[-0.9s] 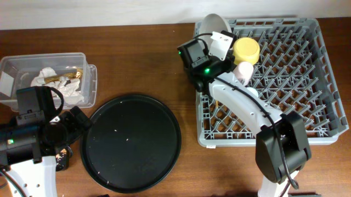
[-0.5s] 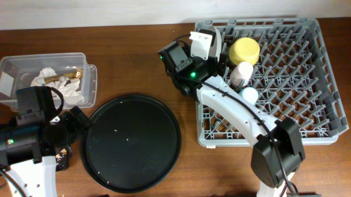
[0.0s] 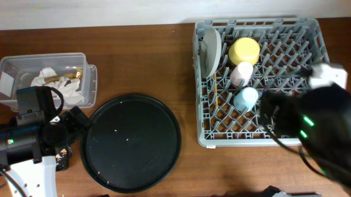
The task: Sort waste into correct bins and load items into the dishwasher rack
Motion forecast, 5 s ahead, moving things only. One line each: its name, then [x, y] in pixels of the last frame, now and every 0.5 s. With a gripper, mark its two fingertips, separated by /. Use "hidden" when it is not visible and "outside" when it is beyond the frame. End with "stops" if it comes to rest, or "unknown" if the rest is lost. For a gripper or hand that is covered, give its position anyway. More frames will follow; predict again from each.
robot's left gripper: [56, 143]/[82, 120] [56, 143]/[82, 120] [55, 143]/[82, 119] [55, 143]/[82, 119] [55, 143]/[82, 119] [55, 143]/[82, 119] [59, 150]/[86, 127] [96, 123]/[124, 126] [93, 123]/[123, 126] [83, 127]/[113, 124] [83, 126]/[113, 124]
robot's right gripper: [264, 96]/[308, 101] [274, 124]/[313, 129] [242, 123]/[269, 116] [234, 123]/[260, 115] [247, 119]/[276, 117] stops

